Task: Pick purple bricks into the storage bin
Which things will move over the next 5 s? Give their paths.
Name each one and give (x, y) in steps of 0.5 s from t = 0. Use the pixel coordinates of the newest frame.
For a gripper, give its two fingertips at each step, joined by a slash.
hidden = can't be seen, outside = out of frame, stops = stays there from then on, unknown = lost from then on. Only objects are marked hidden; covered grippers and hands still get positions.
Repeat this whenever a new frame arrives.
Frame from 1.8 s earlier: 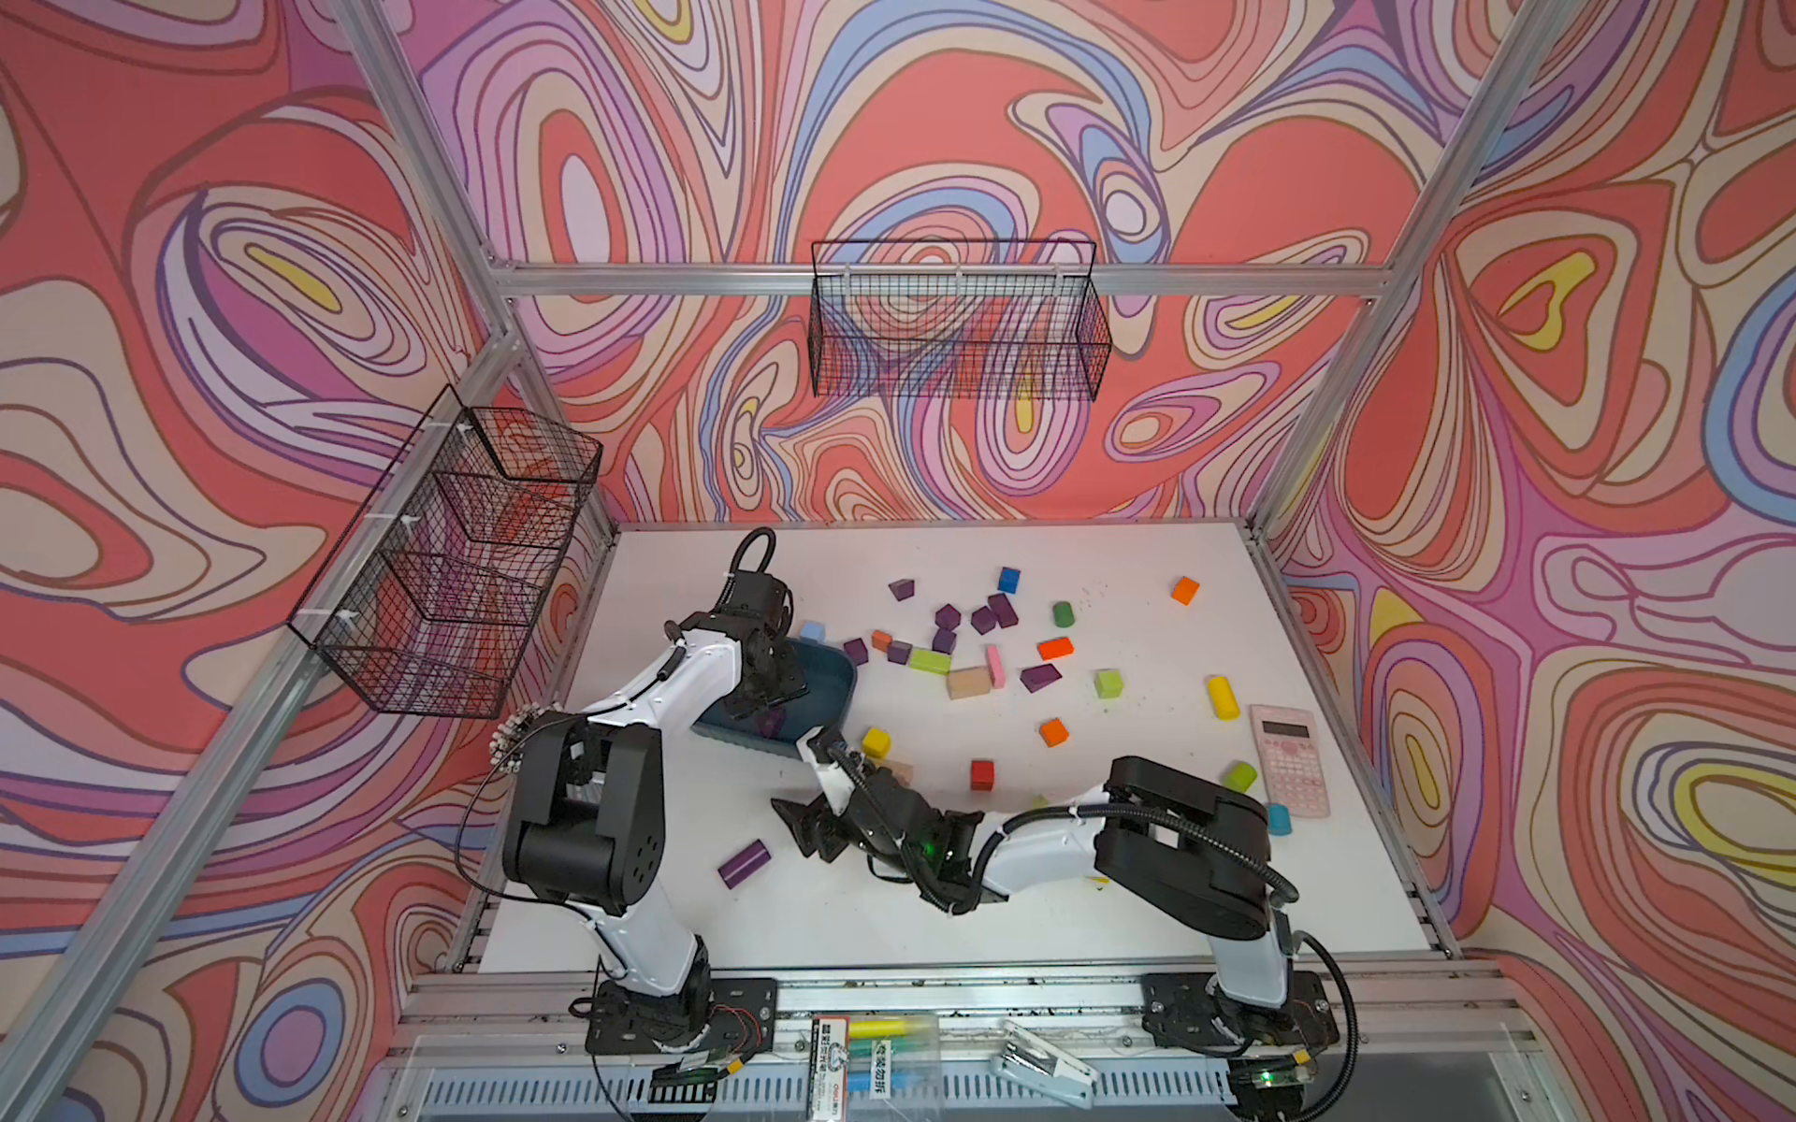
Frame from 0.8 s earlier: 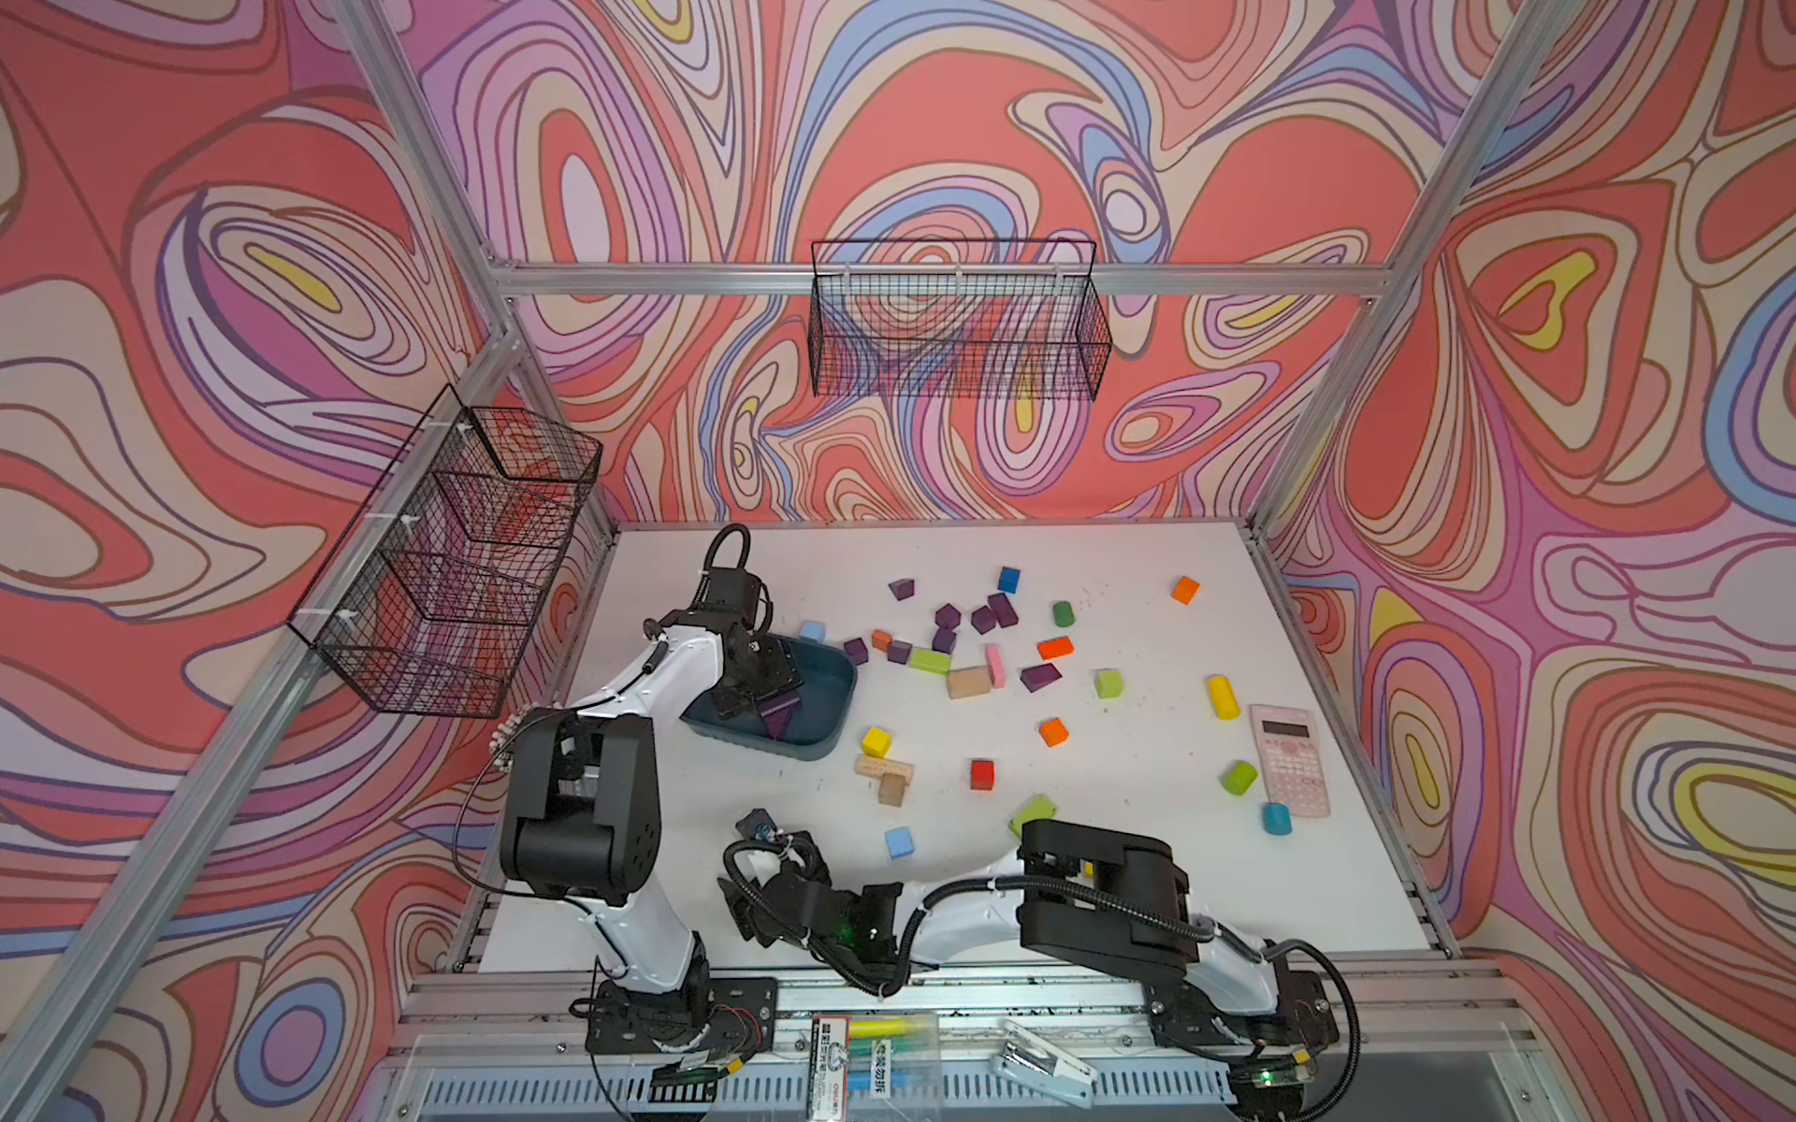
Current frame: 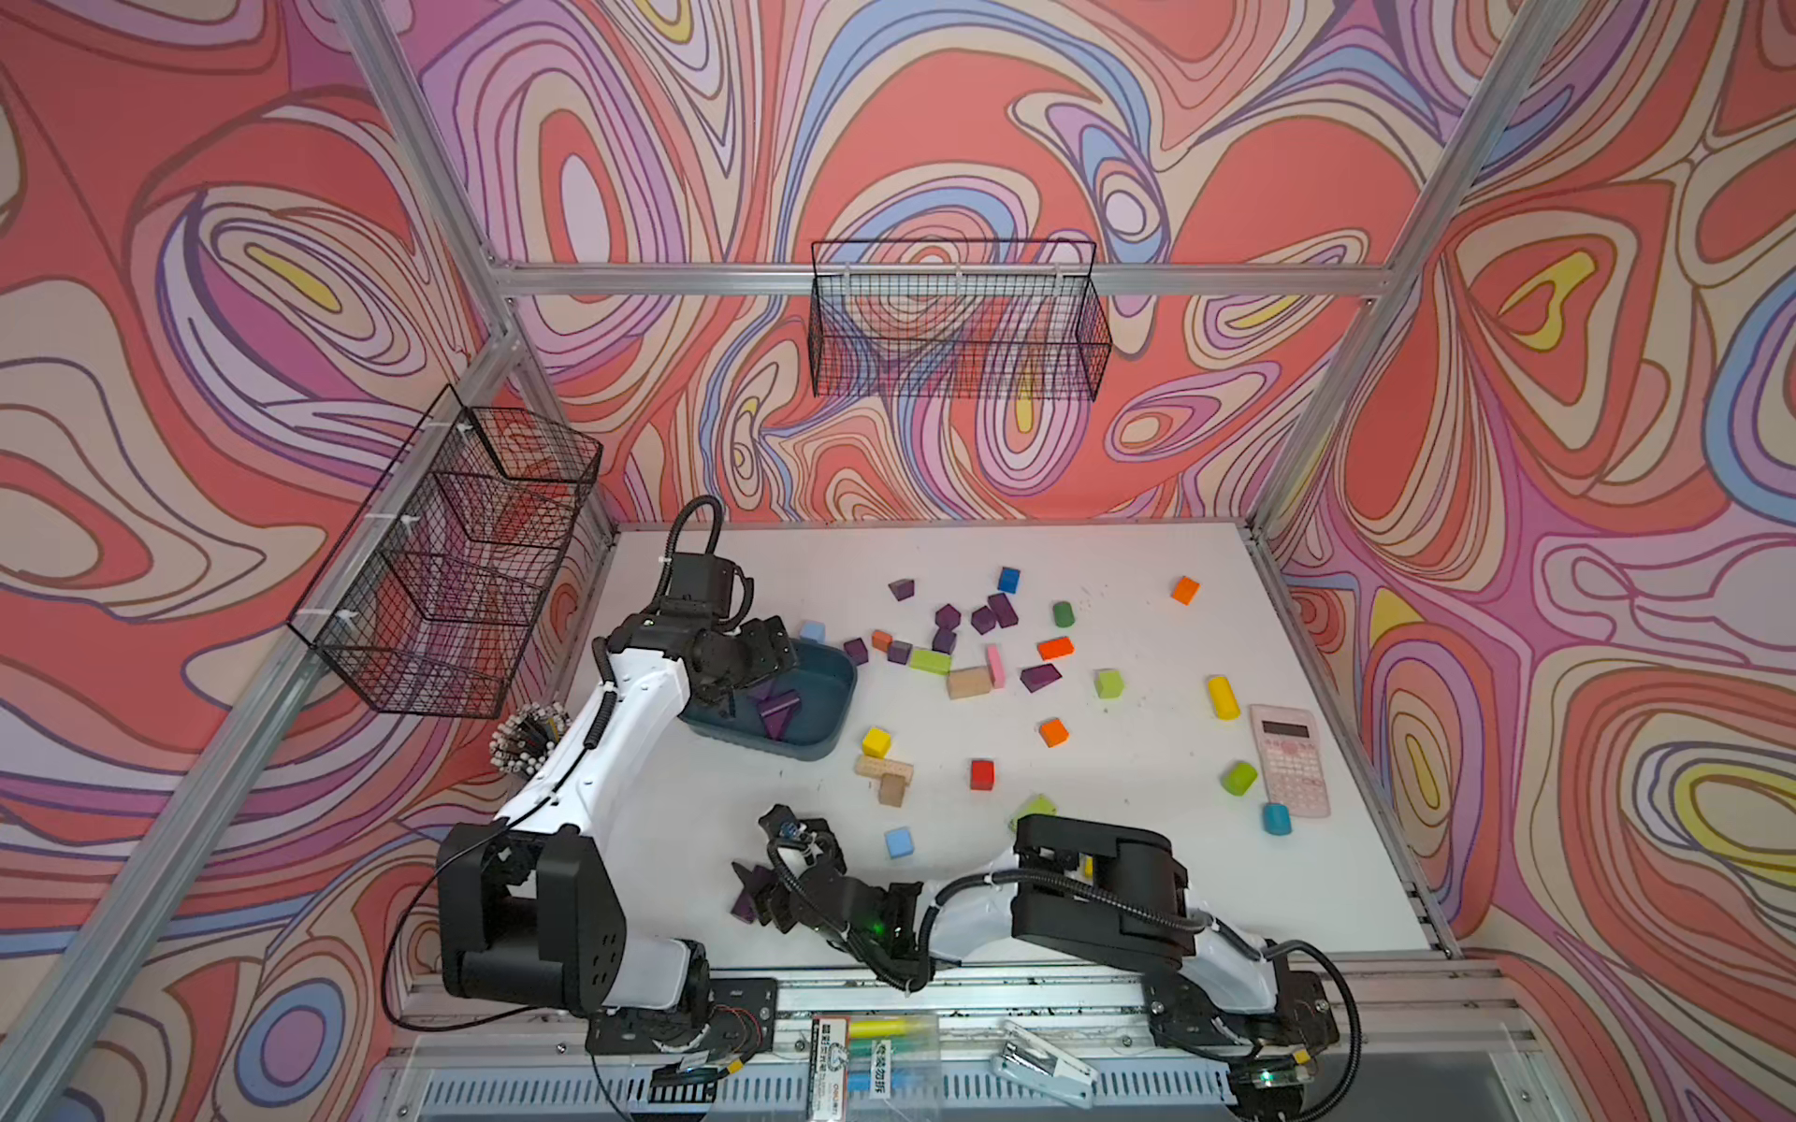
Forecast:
long purple brick: (749, 898) (767, 902) (779, 905) (790, 909) (802, 914) (803, 916) (803, 917) (803, 917) (803, 917) hidden hidden
robot's left gripper: (735, 683)/(792, 654) (732, 709)/(790, 685) (736, 725)/(796, 708) (736, 769)/(797, 756) (758, 843)/(818, 840) (764, 897)/(819, 892) (775, 906)/(826, 902) (782, 915)/(823, 912) (791, 921)/(815, 919) (798, 898)/(822, 896) (841, 820)/(865, 821)
robot's right gripper: (736, 866)/(781, 826) (808, 852)/(850, 810) (811, 913)/(849, 860) (826, 916)/(864, 862) (892, 818)/(937, 787) (911, 810)/(954, 782) (911, 807)/(954, 778) (911, 806)/(955, 779) (909, 793)/(953, 767) (927, 774)/(975, 755) (954, 761)/(1004, 749)

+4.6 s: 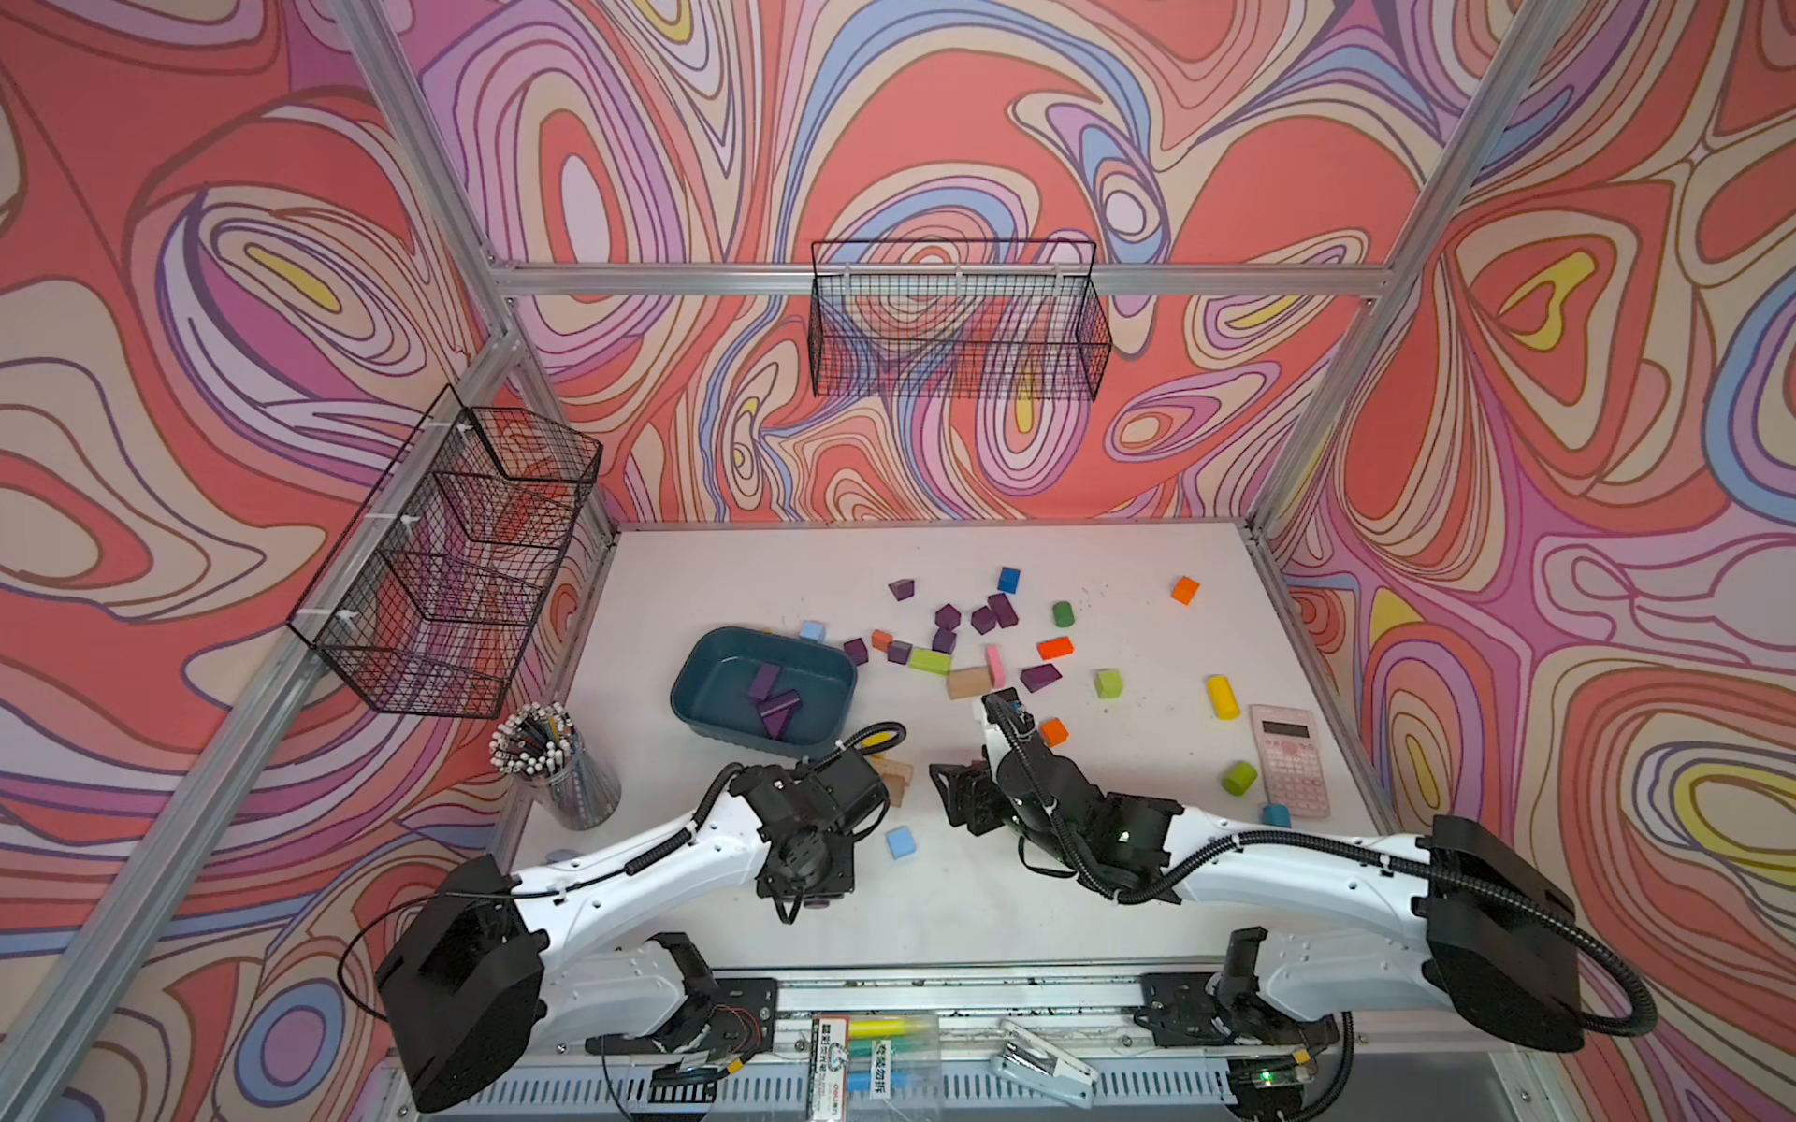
long purple brick: hidden hidden (862, 707) (842, 699) (823, 692) (819, 699) (817, 706) (817, 707) hidden hidden hidden
robot's left gripper: (806, 884)/(830, 882) (853, 798)/(877, 799) (852, 705)/(875, 704) (824, 690)/(846, 685) (810, 688)/(830, 681) (813, 699)/(832, 692) (810, 710)/(829, 703) (793, 673)/(835, 658) (790, 703)/(846, 694) (803, 729)/(857, 729) (815, 717)/(866, 716)
robot's right gripper: (931, 770)/(980, 753) (959, 758)/(1009, 746) (993, 732)/(1046, 725) (996, 716)/(1046, 714) (981, 725)/(1029, 722) (977, 720)/(1025, 716) (976, 716)/(1023, 712) (969, 706)/(1017, 702) (961, 690)/(1008, 687) (968, 692)/(1016, 694) (971, 697)/(1019, 699)

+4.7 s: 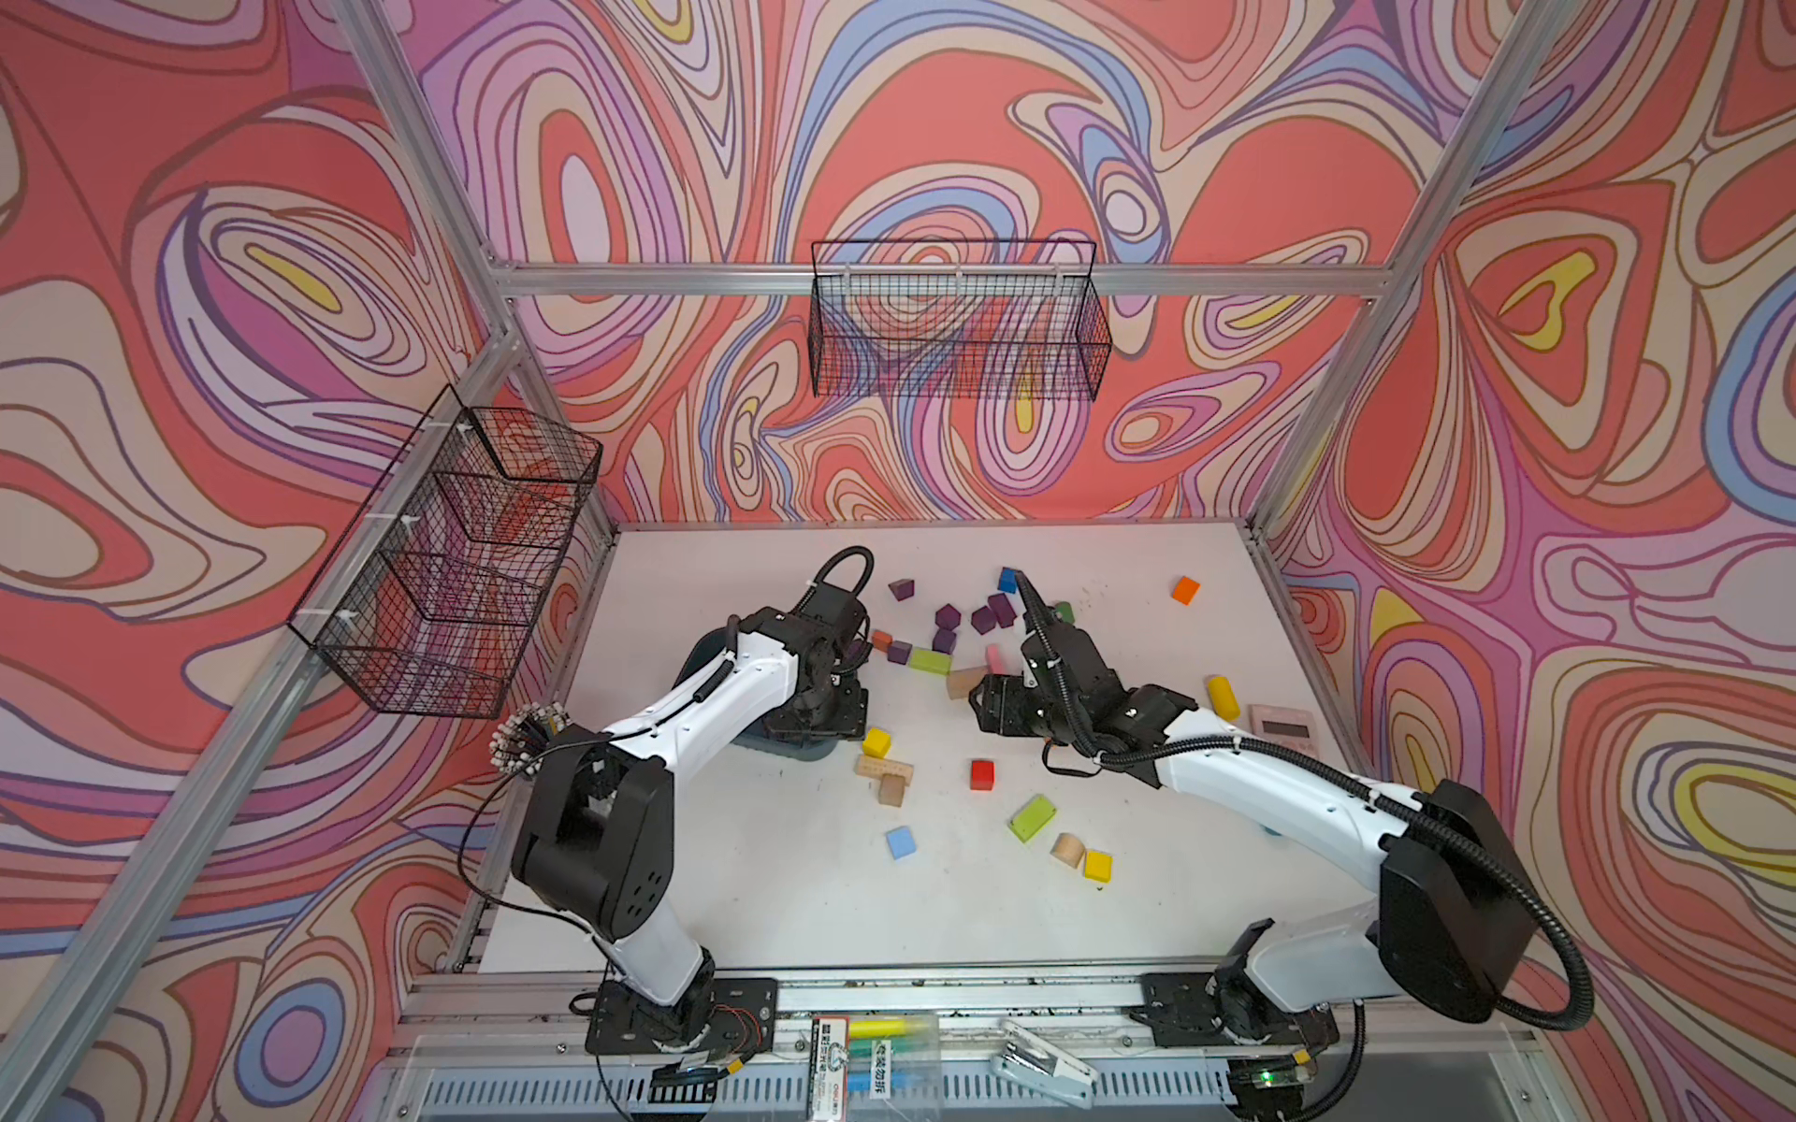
long purple brick: hidden hidden (817, 707) (817, 708) (817, 715) (803, 733) stops
robot's left gripper: (803, 732)/(855, 733) (833, 686)/(882, 683) (860, 638)/(905, 636) (850, 625)/(894, 625) (836, 652)/(880, 652) (826, 679)/(871, 678) (835, 660)/(877, 650) (834, 639)/(871, 624) (838, 646)/(869, 634) (840, 657)/(869, 647) (850, 660)/(865, 655)

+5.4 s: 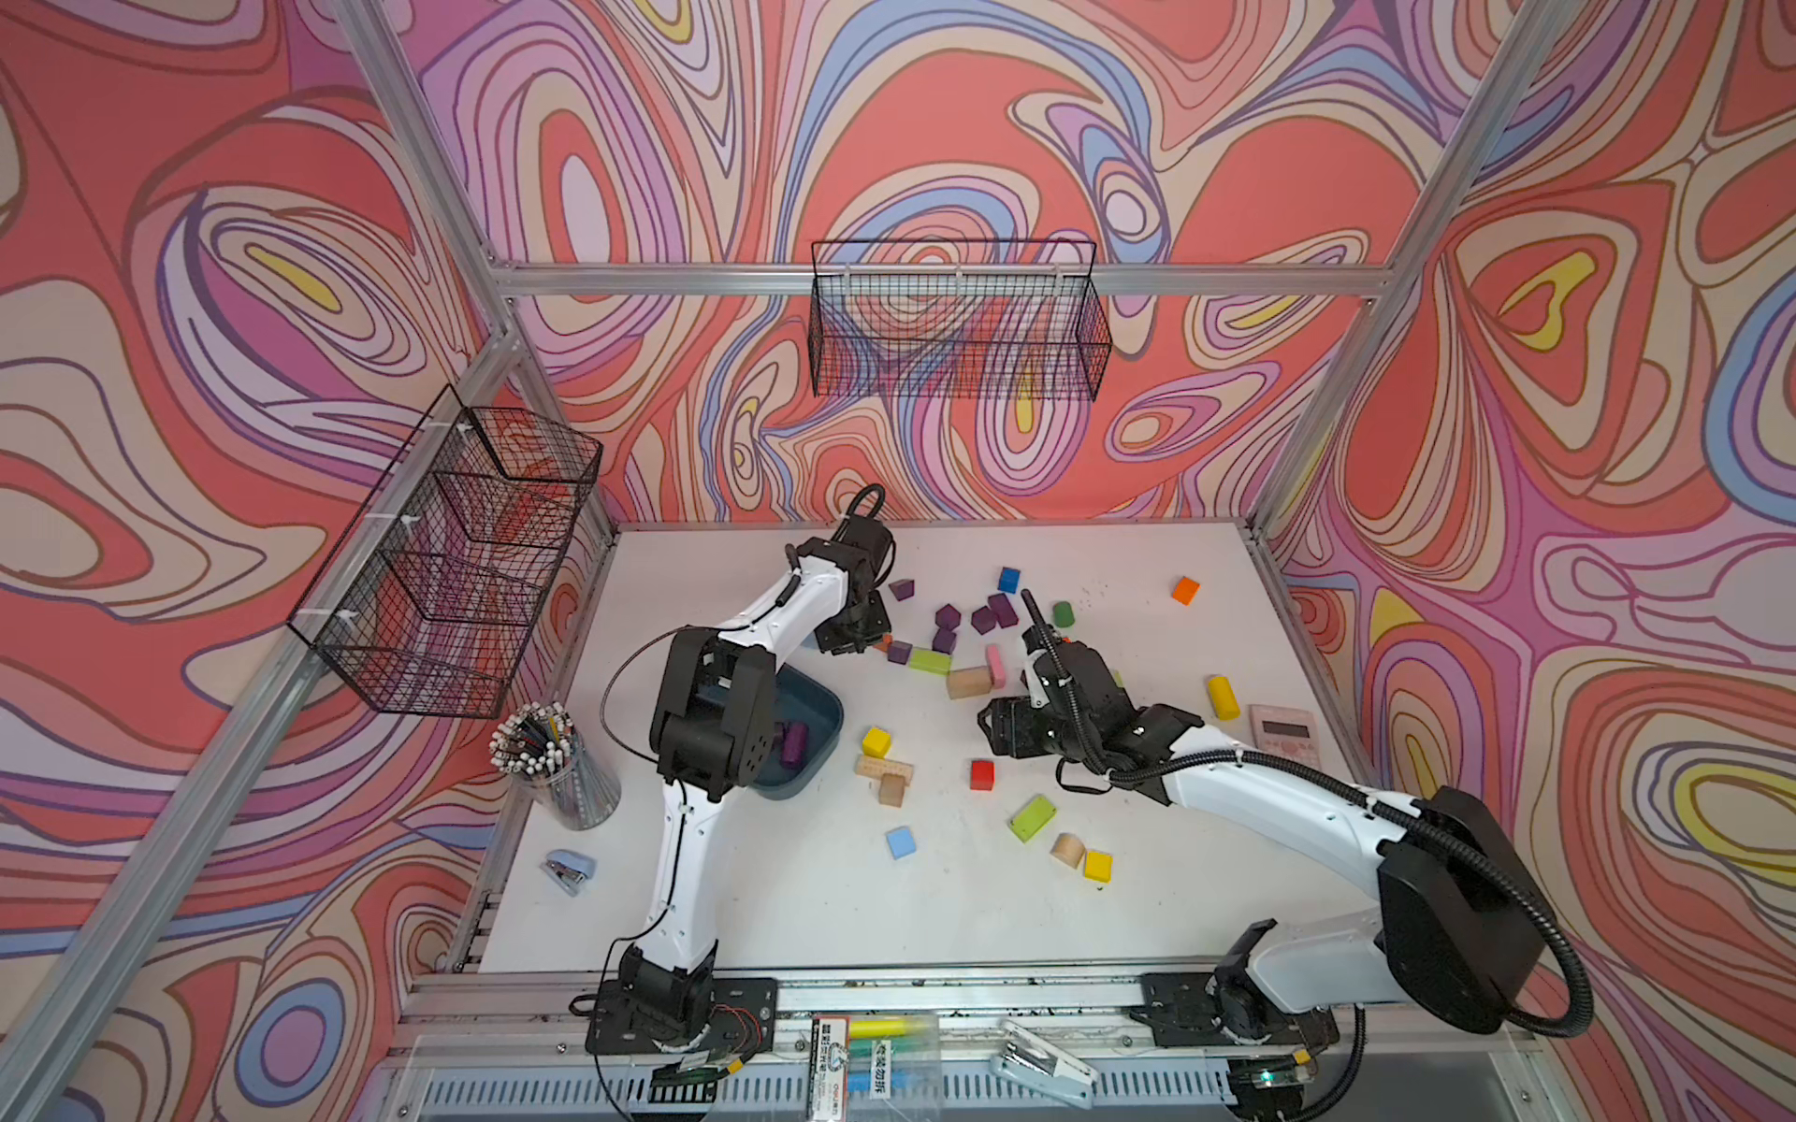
robot's left gripper: (848, 647)/(865, 641) (829, 650)/(848, 643) (795, 672)/(815, 665) (754, 714)/(774, 707) (747, 722)/(767, 715) (748, 708)/(766, 700) (740, 690)/(758, 682) (739, 692)/(756, 684) (726, 682)/(764, 664) (752, 655)/(806, 641) (812, 691)/(863, 688)

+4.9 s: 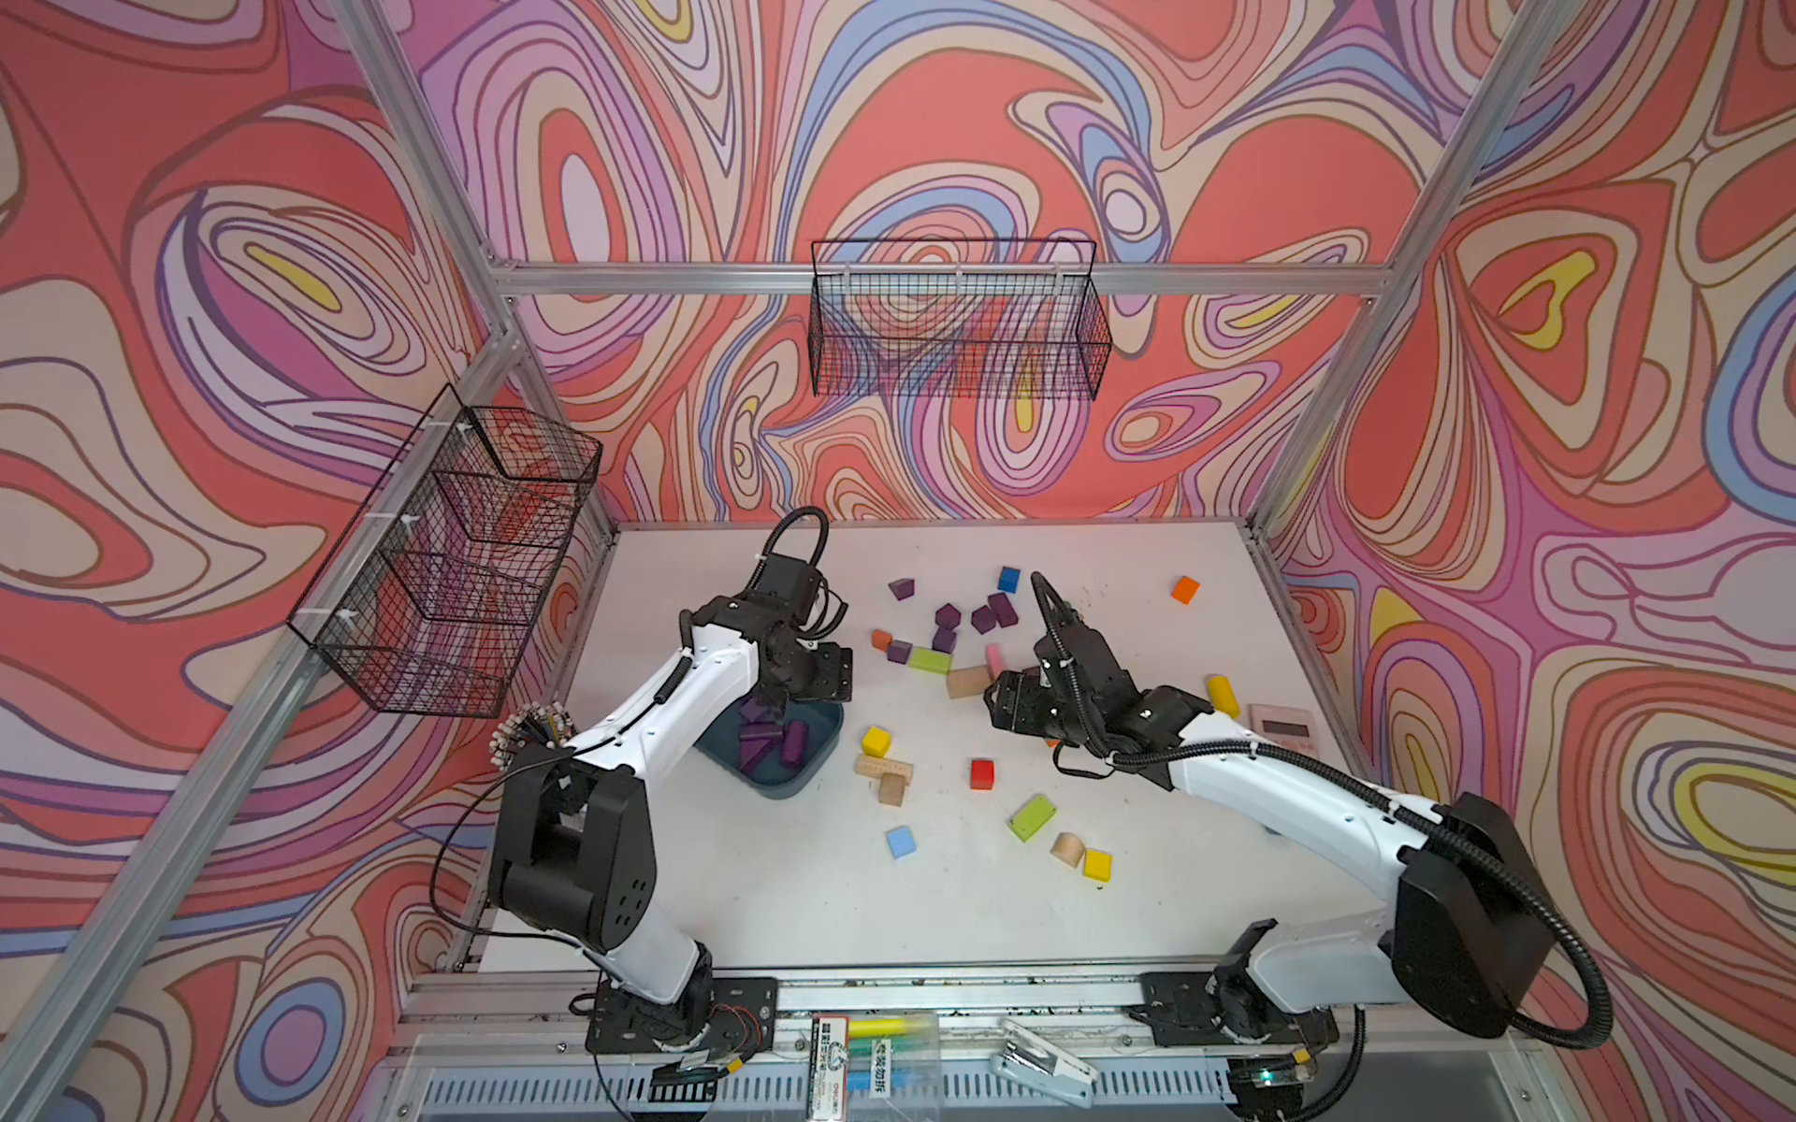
robot's left gripper: (798, 691)/(850, 688) (846, 687)/(896, 687) (841, 679)/(894, 685) (822, 679)/(876, 685) (825, 685)/(877, 692) (825, 677)/(877, 685) (832, 672)/(882, 681) (833, 673)/(884, 682) (833, 673)/(883, 682) (827, 671)/(878, 679) (813, 668)/(865, 671)
robot's right gripper: (987, 695)/(1035, 703) (1012, 684)/(1060, 705) (1014, 669)/(1058, 697) (1021, 704)/(1062, 734) (1015, 669)/(1054, 700) (1014, 665)/(1047, 695) (1027, 665)/(1055, 695) (1023, 660)/(1050, 690) stops

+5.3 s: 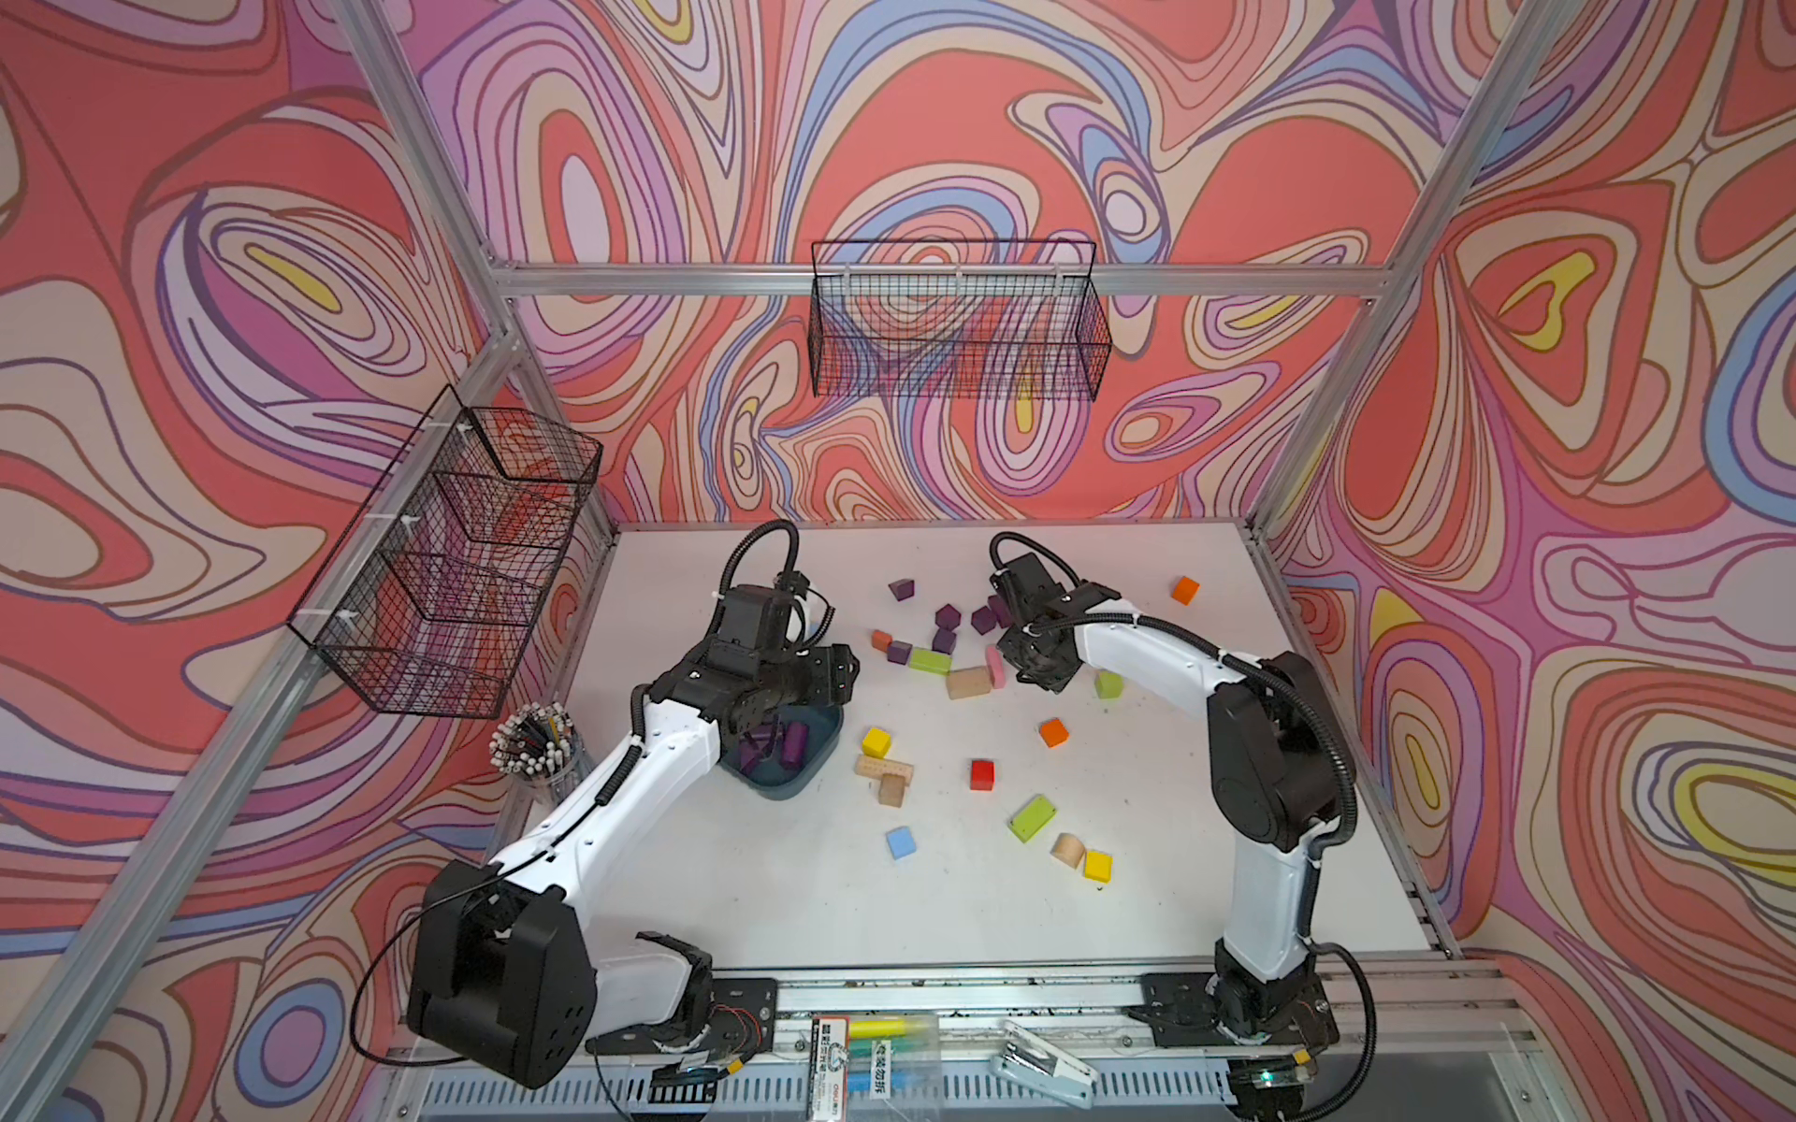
robot's left gripper: (806, 665)/(857, 666) (793, 661)/(846, 658) (765, 649)/(821, 638) (723, 638)/(781, 615) (693, 634)/(754, 607) (669, 645)/(730, 613) (664, 646)/(724, 613) (660, 646)/(721, 612) (660, 646)/(721, 612) (665, 649)/(724, 615) (678, 655)/(737, 623)
robot's right gripper: (1025, 658)/(1039, 669) (974, 657)/(990, 666) (919, 666)/(935, 674) (864, 685)/(880, 693) (816, 694)/(832, 702) (787, 699)/(802, 708) (778, 711)/(793, 719) (765, 708)/(790, 721) (768, 698)/(795, 712) (783, 678)/(811, 692) (824, 667)/(858, 681)

